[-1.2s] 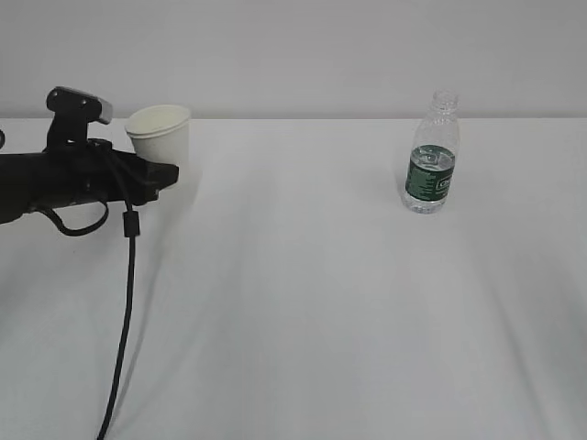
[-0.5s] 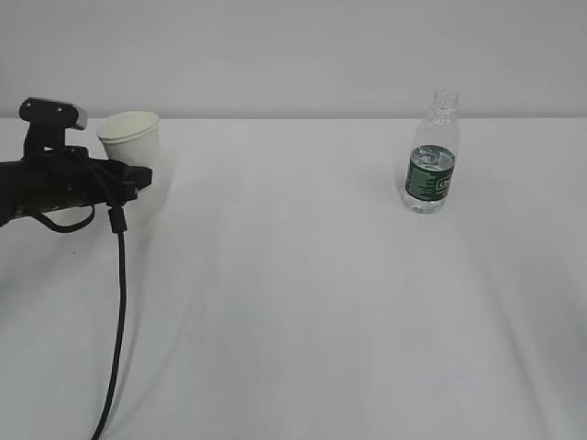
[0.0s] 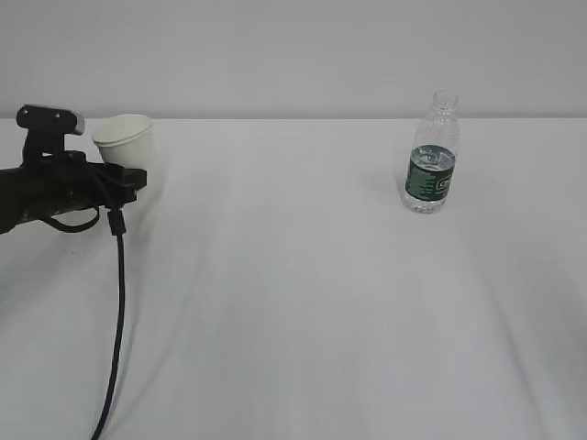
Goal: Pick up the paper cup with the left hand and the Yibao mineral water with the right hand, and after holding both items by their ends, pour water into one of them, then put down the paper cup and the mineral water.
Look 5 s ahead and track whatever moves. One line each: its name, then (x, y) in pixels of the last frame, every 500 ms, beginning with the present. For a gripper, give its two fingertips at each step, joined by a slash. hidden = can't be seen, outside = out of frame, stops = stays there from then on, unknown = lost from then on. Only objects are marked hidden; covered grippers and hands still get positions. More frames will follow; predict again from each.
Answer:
white paper cup: (127, 152) (122, 161) (117, 169) (116, 176) stops
robot's left gripper: (114, 172)/(138, 175) (103, 170)/(128, 173) (102, 188)/(127, 190) (105, 196)/(129, 198) (106, 199)/(130, 201) (104, 208)/(138, 209) (95, 210)/(131, 212) (75, 188)/(114, 192) (43, 181)/(86, 185) outside/(27, 115) outside

